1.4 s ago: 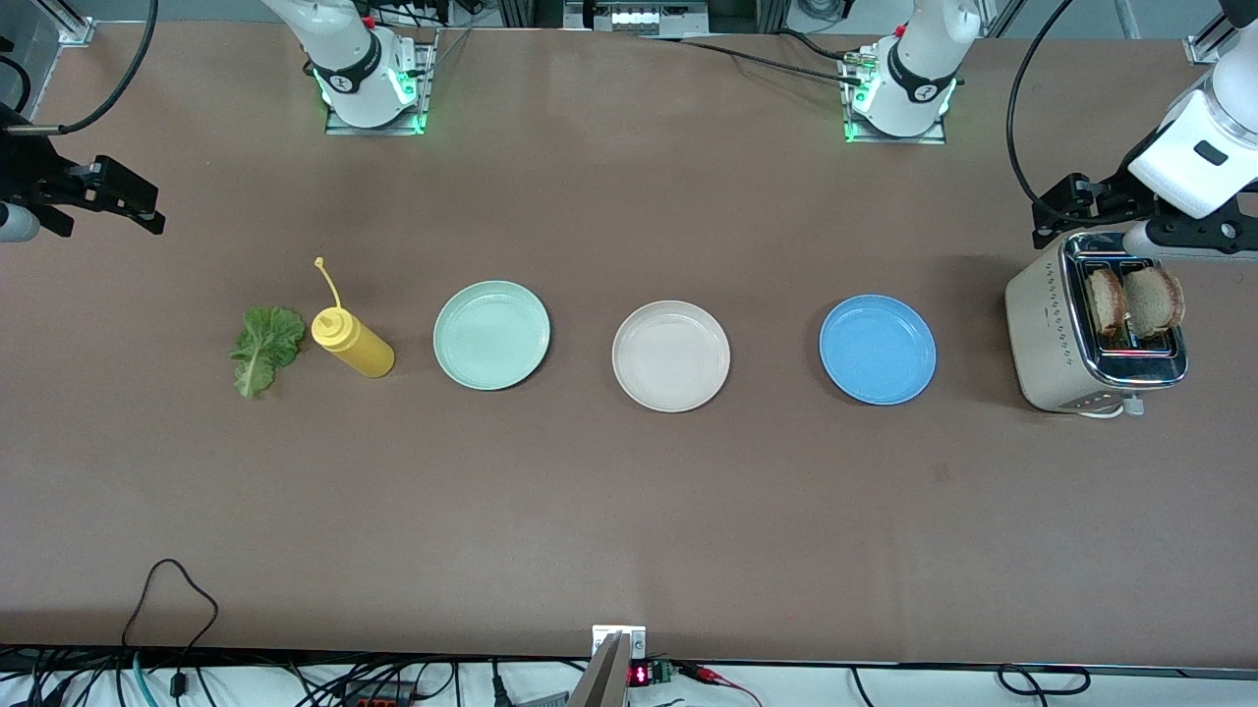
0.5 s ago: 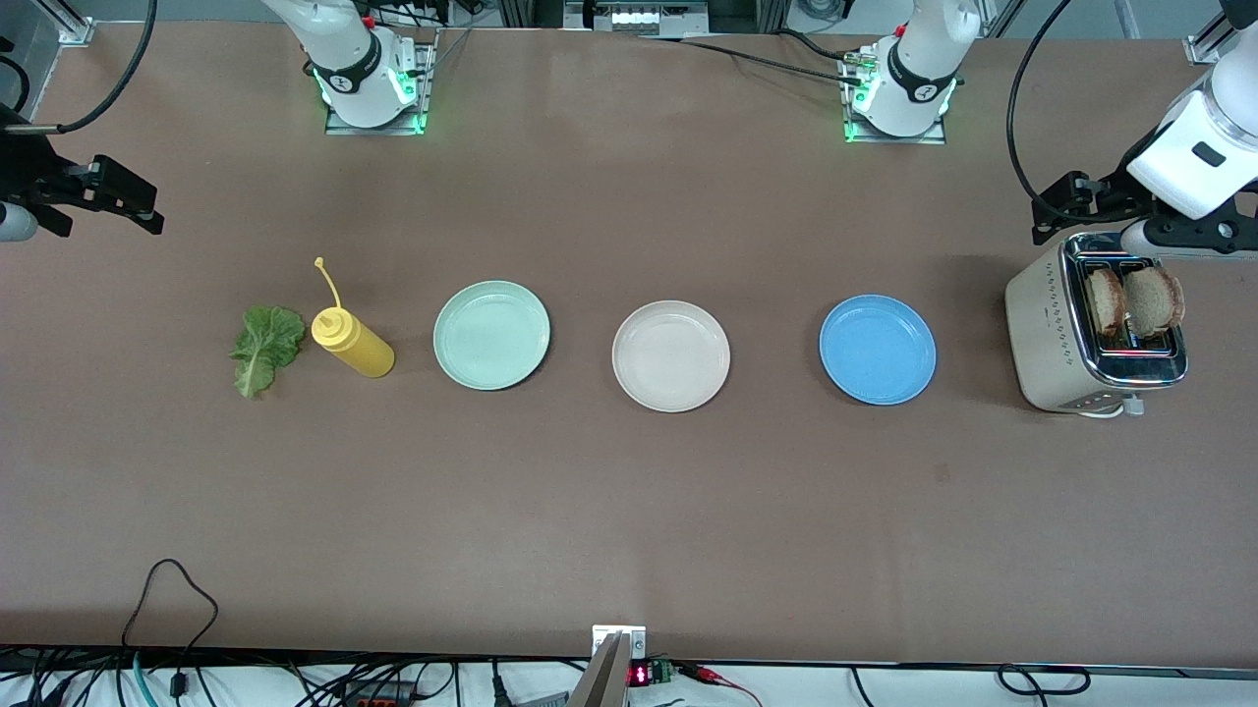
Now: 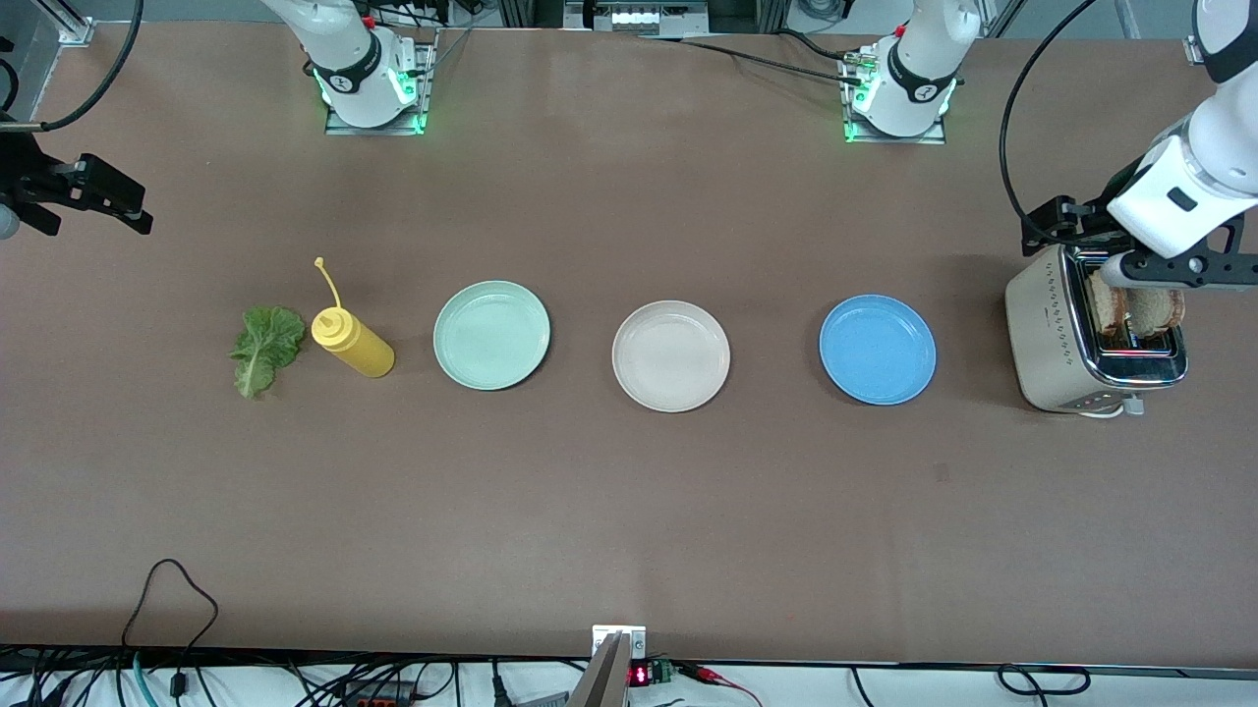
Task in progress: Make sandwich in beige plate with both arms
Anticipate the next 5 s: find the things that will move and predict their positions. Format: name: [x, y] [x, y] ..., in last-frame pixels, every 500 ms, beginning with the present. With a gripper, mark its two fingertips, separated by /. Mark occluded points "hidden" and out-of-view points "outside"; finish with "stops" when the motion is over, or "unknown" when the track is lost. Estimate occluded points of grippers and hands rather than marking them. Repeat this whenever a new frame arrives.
bread slice: [1107, 302] [1107, 302] [1107, 302] [1107, 302] [1107, 302] [1111, 299] [1115, 271] [1026, 263] [830, 267] [698, 317] [666, 336]
robot's left gripper: [1027, 248]/[1105, 251] [1061, 249]/[1136, 255] [1106, 277]/[1179, 279] [1085, 303]/[1146, 306] [1092, 300]/[1115, 302] [1108, 289]/[1114, 290] [1129, 248]/[1135, 249] [1044, 236]/[1051, 238] [836, 260]/[840, 263] [694, 310]/[697, 312] [680, 334]/[682, 336]

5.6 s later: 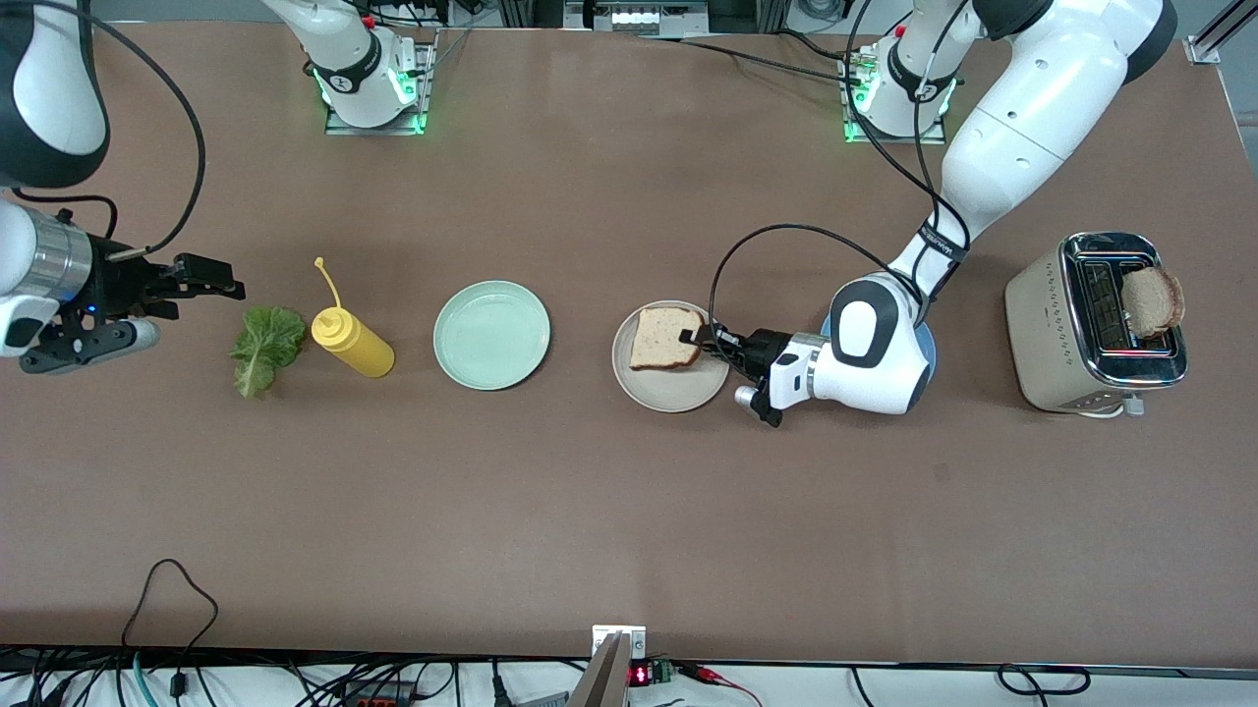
yellow mustard bottle: [352, 342] [352, 342] [352, 342] [352, 342] [352, 342] [352, 342] [352, 342] [352, 342] [355, 352] [357, 362] [408, 385]
robot's left gripper: [681, 336]/[683, 338] [682, 339]/[689, 345] [709, 335]/[734, 364] [762, 319]/[803, 352] [877, 299]/[932, 334] [991, 291]/[1068, 319] [1037, 257]/[1119, 261] [1045, 249]/[1127, 253] [1051, 243]/[1132, 246] stops
robot's right gripper: [176, 311]/[238, 293] [169, 313]/[224, 282] [170, 324]/[204, 275] [199, 347]/[217, 287] [260, 373]/[269, 315] [309, 379]/[319, 326] [331, 370]/[342, 319] [357, 369]/[368, 319] [374, 363]/[381, 326] [382, 375]/[387, 350] [426, 421]/[431, 394]

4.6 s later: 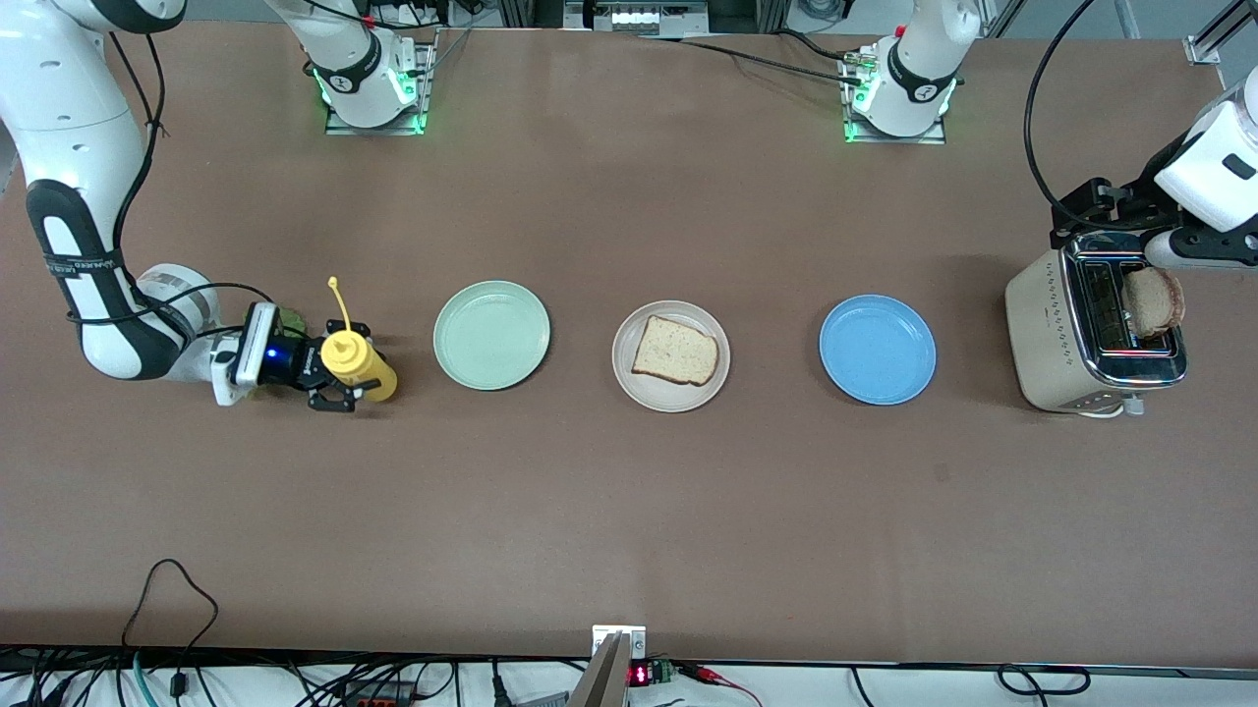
yellow mustard bottle: [358, 363] [418, 389] [479, 415] [521, 417] [552, 407] [577, 393] [587, 374] [591, 357] [596, 347] stops
robot's right gripper: [385, 383]/[390, 357] [438, 430]/[443, 402] [493, 454]/[499, 426] [536, 454]/[541, 427] [562, 437]/[565, 412] [584, 419]/[584, 395] [591, 399]/[590, 378] [584, 387]/[581, 367] [599, 368]/[593, 349] stops

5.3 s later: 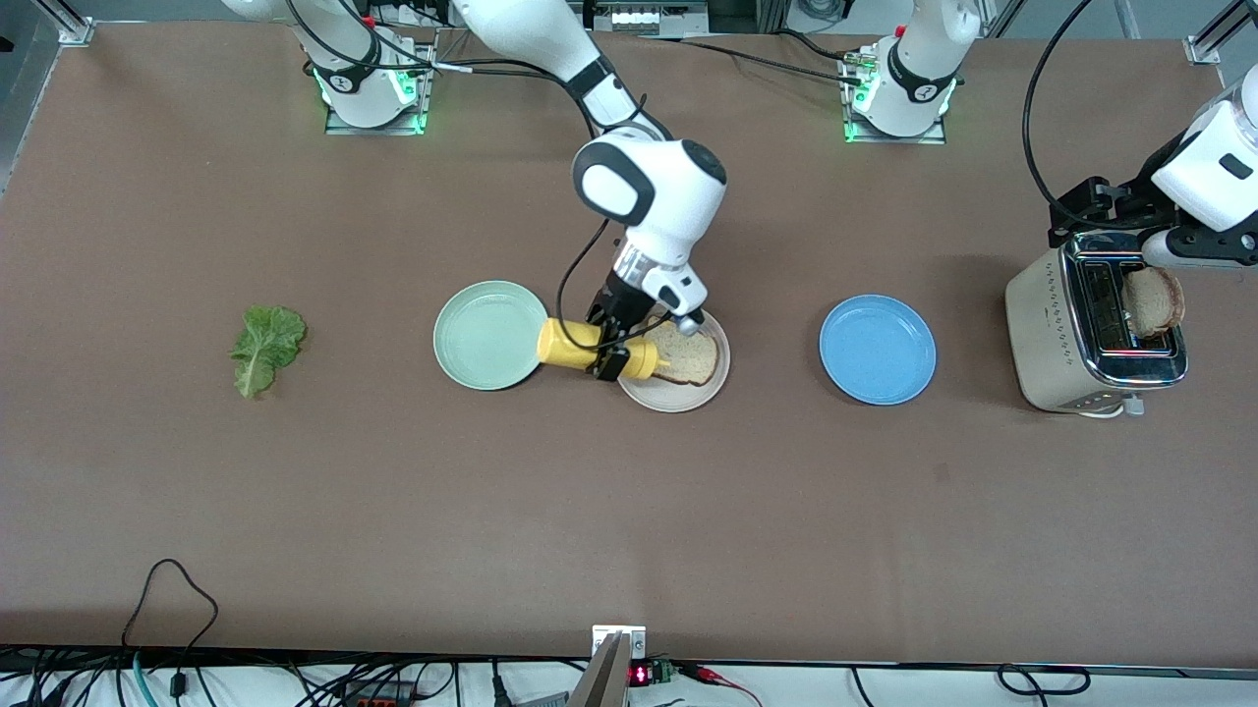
yellow mustard bottle: [598, 350] [551, 397] [449, 406] [361, 400] [319, 366] [325, 338] [347, 330] [354, 330] [345, 332] stops
robot's left gripper: [1053, 241]/[1135, 245] [1053, 241]/[1135, 245] [1053, 241]/[1135, 245] [1053, 241]/[1135, 245] [1052, 238]/[1133, 242] [1047, 238]/[1129, 242] [1036, 237]/[1118, 243] [1026, 237]/[1108, 244] [1026, 237]/[1107, 245] [1031, 238]/[1113, 245] [1044, 238]/[1127, 244]
robot's right gripper: [588, 380]/[584, 362] [542, 425]/[547, 400] [455, 443]/[463, 414] [377, 423]/[378, 392] [349, 384]/[348, 357] [355, 352]/[359, 329] [376, 346]/[380, 323] [378, 350]/[382, 319] [348, 369]/[358, 318] [267, 365]/[278, 312] [219, 374]/[235, 319]

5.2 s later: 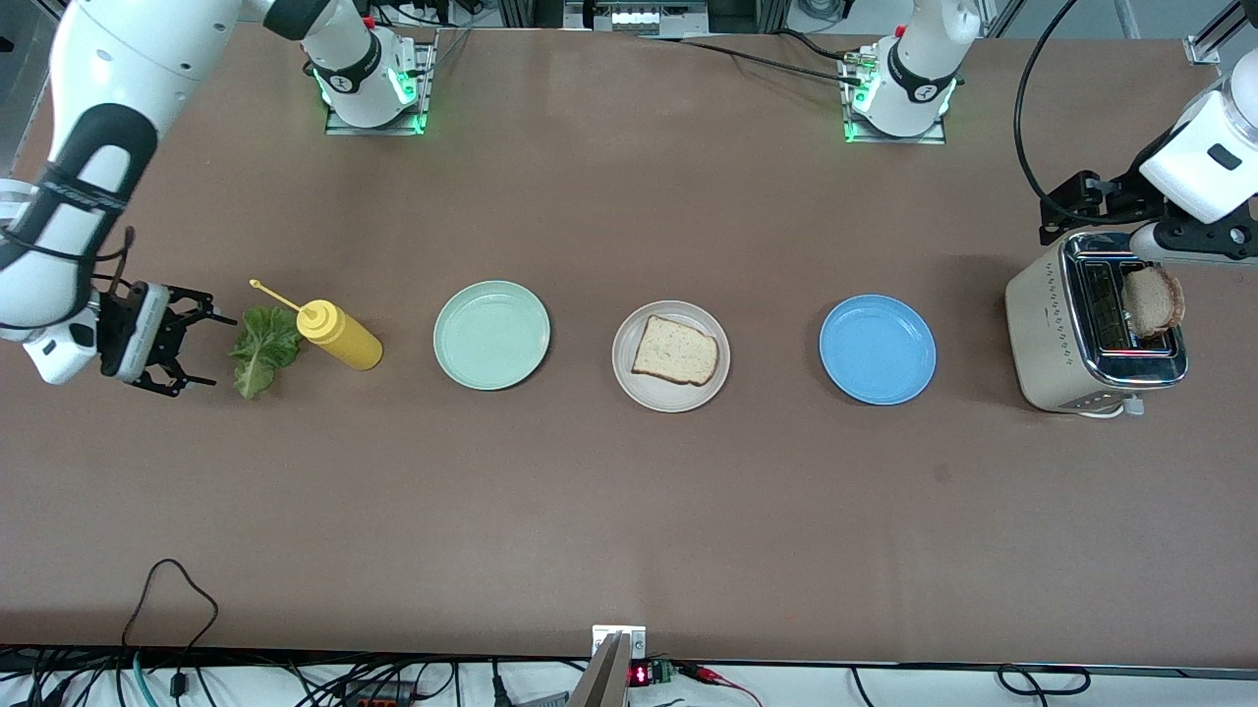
green lettuce leaf: [265, 348] [265, 348] [266, 348] [267, 349] [267, 350] [263, 352] [256, 376] [256, 398] [387, 383] [518, 368] [612, 359]
robot's right gripper: [211, 379]/[231, 325] [222, 363]/[255, 319] [232, 358]/[270, 321] [245, 361]/[282, 326] [251, 357]/[276, 334] [257, 352]/[264, 347] [222, 379]/[226, 375] [248, 394]/[252, 389] [383, 374]/[385, 368] [519, 347]/[521, 341] [614, 352]/[616, 347]

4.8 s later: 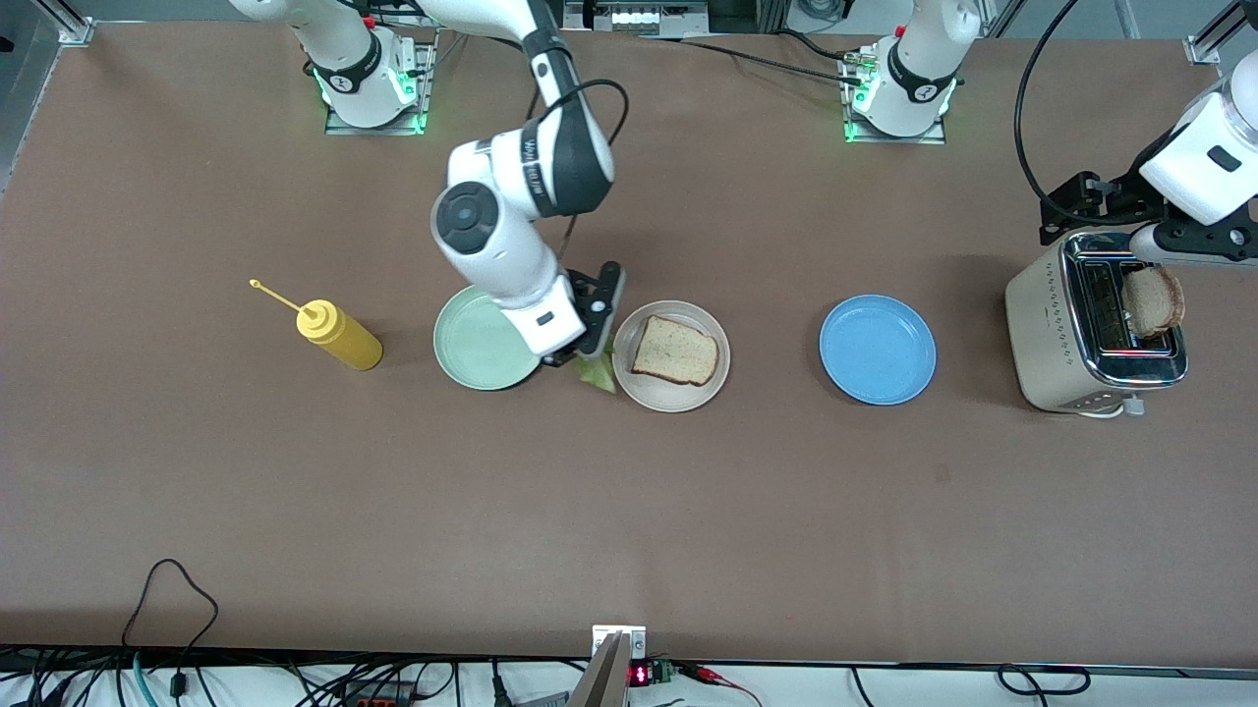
green lettuce leaf: [596, 359] [637, 358] [669, 358] [667, 360] [668, 356] stops
robot's left gripper: [1045, 238]/[1128, 244] [1045, 238]/[1128, 244] [1045, 238]/[1128, 244] [1044, 237]/[1127, 243] [1045, 235]/[1127, 241] [1031, 243]/[1111, 247] [1045, 255]/[1121, 254] [1116, 295]/[1196, 297] [1145, 287]/[1211, 292] [1137, 301]/[1196, 306] [1136, 299]/[1165, 302]
robot's right gripper: [582, 348]/[584, 342] [641, 355]/[644, 350] [669, 354]/[671, 349] [665, 364]/[676, 343] [654, 377]/[681, 334] [563, 388]/[605, 341] [448, 406]/[504, 364] [426, 402]/[485, 360] [429, 399]/[487, 356] [404, 378]/[466, 339] [296, 357]/[366, 322]

